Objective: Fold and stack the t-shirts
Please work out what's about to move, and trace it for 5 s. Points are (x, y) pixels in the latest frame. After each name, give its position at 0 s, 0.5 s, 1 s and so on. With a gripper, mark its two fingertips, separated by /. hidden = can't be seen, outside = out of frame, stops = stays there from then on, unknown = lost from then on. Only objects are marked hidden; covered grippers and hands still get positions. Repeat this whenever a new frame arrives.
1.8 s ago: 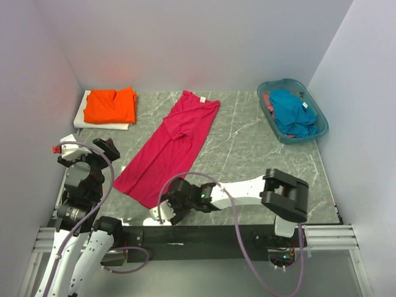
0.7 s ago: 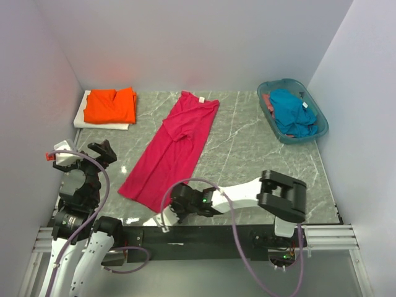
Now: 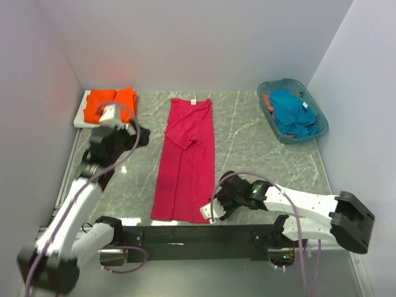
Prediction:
crimson t-shirt: (187, 162) (187, 162) (187, 162) (187, 162) (183, 157) (180, 153) stops
robot's left gripper: (129, 134)/(148, 131) (160, 107)/(170, 102) (166, 112)/(174, 108) (172, 111)/(173, 110) (159, 107)/(159, 107) (150, 107)/(156, 102) (125, 90)/(142, 87) (131, 122)/(145, 119) (146, 131)/(151, 127) (151, 128)/(155, 125) (153, 129)/(156, 127)
robot's right gripper: (222, 206)/(217, 198) (230, 158)/(236, 145) (225, 158)/(231, 147) (227, 157)/(232, 147) (228, 157)/(233, 147) (228, 160)/(233, 150) (223, 175)/(226, 162) (211, 173)/(213, 156) (215, 178)/(217, 161) stops

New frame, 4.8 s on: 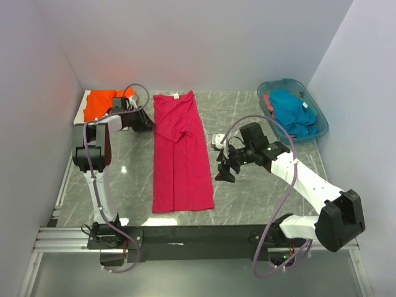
robot's left gripper: (152, 128)/(156, 126) (154, 128)/(154, 128) (157, 124)/(157, 124) (173, 114)/(173, 114) (180, 124)/(181, 123) (169, 104)/(179, 103) (148, 118)/(168, 128) (140, 154)/(154, 175) (142, 161)/(155, 183) (159, 180)/(162, 198) (168, 199)/(166, 214)
robot's right gripper: (215, 178)/(217, 162) (215, 179)/(217, 162) (215, 179)/(217, 163) (215, 179)/(217, 163) (216, 178)/(218, 163) (216, 178)/(218, 162) (214, 208)/(207, 189) (208, 217)/(201, 201) (203, 208)/(200, 201) (204, 202)/(204, 202) (202, 201)/(202, 201)

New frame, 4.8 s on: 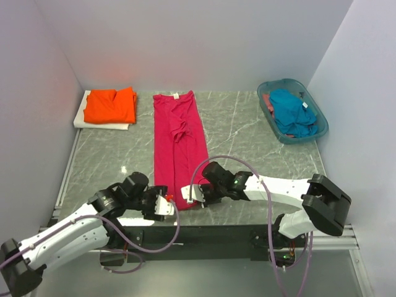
crimson t-shirt: (180, 153) (180, 152) (180, 152) (180, 152) (180, 151) (180, 140) (180, 134) (181, 129) stops
robot's left gripper: (167, 196)/(165, 213) (167, 200)/(165, 214) (167, 201)/(166, 211) (168, 207)/(168, 207) (169, 205)/(169, 205) (167, 174)/(167, 174) (162, 129)/(162, 129) (167, 122)/(167, 122) (162, 120)/(162, 120) (161, 121)/(161, 121) (151, 110)/(162, 120)
robot's right gripper: (202, 200)/(202, 200) (202, 200)/(202, 200) (202, 200)/(202, 200) (202, 199)/(202, 199) (204, 198)/(204, 198) (200, 167)/(200, 167) (194, 139)/(194, 139) (196, 126)/(196, 126) (194, 121)/(194, 121) (193, 120)/(193, 120) (192, 116)/(198, 109)

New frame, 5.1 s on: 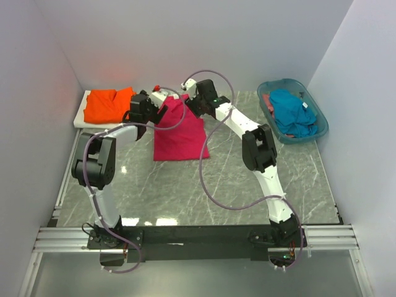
crimson t-shirt: (179, 127) (179, 127) (179, 127) (179, 127) (179, 127) (179, 127) (178, 127) (179, 130) (184, 139) (190, 149) (189, 142)
robot's left gripper: (146, 102)/(160, 112) (149, 121)/(157, 137) (158, 151)/(160, 166) (158, 154)/(159, 157) (158, 155)/(158, 155) (158, 156)/(158, 156) (158, 156)/(158, 156) (158, 158)/(158, 158) (162, 162)/(162, 163) (168, 175)/(168, 175) (164, 146)/(164, 146)
robot's right gripper: (193, 112)/(200, 106) (208, 135)/(209, 123) (205, 149)/(204, 137) (204, 155)/(202, 143) (202, 162)/(199, 151) (202, 158)/(200, 151) (202, 159)/(200, 151) (201, 157)/(201, 157) (206, 168)/(206, 168) (213, 179)/(213, 179) (206, 139)/(206, 139)

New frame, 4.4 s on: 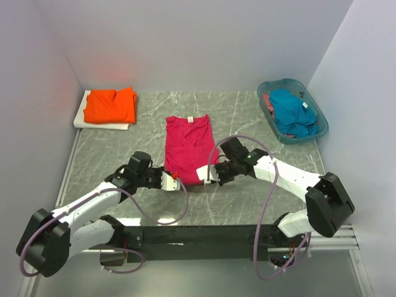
crimson t-shirt: (191, 150) (189, 143) (188, 136) (189, 129) (189, 126) (189, 125) (189, 123) stops
robot's left gripper: (168, 176)/(168, 176) (165, 150)/(165, 150) (169, 123)/(169, 123) (173, 103)/(173, 103) (176, 101)/(176, 101) (175, 101)/(175, 102) (173, 99)/(173, 99) (171, 96)/(173, 99) (151, 81)/(169, 85) (156, 106)/(169, 106) (157, 116)/(171, 113)
robot's right gripper: (213, 180)/(213, 180) (207, 144)/(207, 144) (206, 123)/(206, 123) (207, 109)/(207, 109) (208, 108)/(208, 108) (208, 109)/(208, 109) (209, 107)/(209, 107) (209, 104)/(209, 104) (210, 102)/(218, 95) (205, 100)/(205, 100) (210, 132)/(212, 130)

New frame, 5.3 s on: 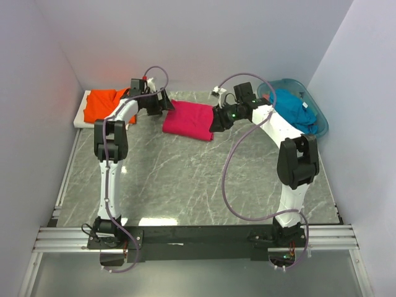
crimson t-shirt: (190, 121) (191, 121) (194, 122) (185, 123) (176, 124) (164, 122) (149, 115) (138, 108) (127, 99) (123, 96) (120, 92)
robot's left gripper: (163, 113)/(175, 109) (172, 115)/(183, 112) (178, 118)/(187, 115) (189, 125)/(190, 124) (181, 125)/(181, 125) (144, 117)/(144, 117) (136, 105)/(136, 105) (133, 98)/(133, 98) (123, 89)/(123, 89) (122, 82)/(122, 82) (117, 81)/(117, 81)
robot's right gripper: (210, 131)/(212, 129) (214, 132)/(216, 131) (216, 130)/(218, 129) (217, 130)/(219, 128) (222, 129)/(224, 128) stops

